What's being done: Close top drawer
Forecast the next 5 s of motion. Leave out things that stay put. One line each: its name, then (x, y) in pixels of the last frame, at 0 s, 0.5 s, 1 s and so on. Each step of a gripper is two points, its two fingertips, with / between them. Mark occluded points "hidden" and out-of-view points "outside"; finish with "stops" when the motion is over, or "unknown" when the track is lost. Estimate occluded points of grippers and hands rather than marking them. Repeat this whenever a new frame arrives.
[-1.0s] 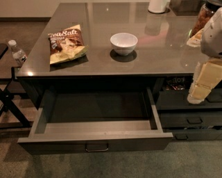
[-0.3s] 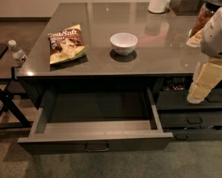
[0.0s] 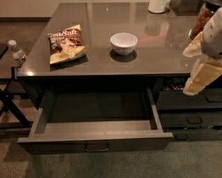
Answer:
robot gripper with yellow fingers: (185, 53)/(187, 92) (184, 64)/(185, 83) (186, 68)/(185, 80) (187, 81)/(185, 89) (182, 114)/(180, 121) (177, 137)/(175, 145) (176, 141)/(174, 149) (166, 157)/(165, 165) (161, 160)/(159, 167) (156, 155)/(155, 162) (150, 147)/(149, 153)

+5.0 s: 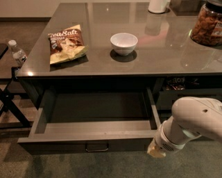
dark gray drawer with metal handle: (96, 119) (96, 116) (96, 113) (96, 110) (96, 107) (96, 105) (95, 99) (95, 99) (95, 98) (95, 96) (94, 95)
robot gripper with yellow fingers: (150, 147)/(149, 153) (148, 141)/(146, 146) (146, 135)/(144, 140) (143, 129)/(142, 134) (142, 121)/(140, 125) (140, 113)/(139, 117) (138, 106)/(137, 110) (139, 104)/(137, 109) (141, 103)/(139, 107) (144, 102)/(142, 106) (147, 100)/(145, 104)

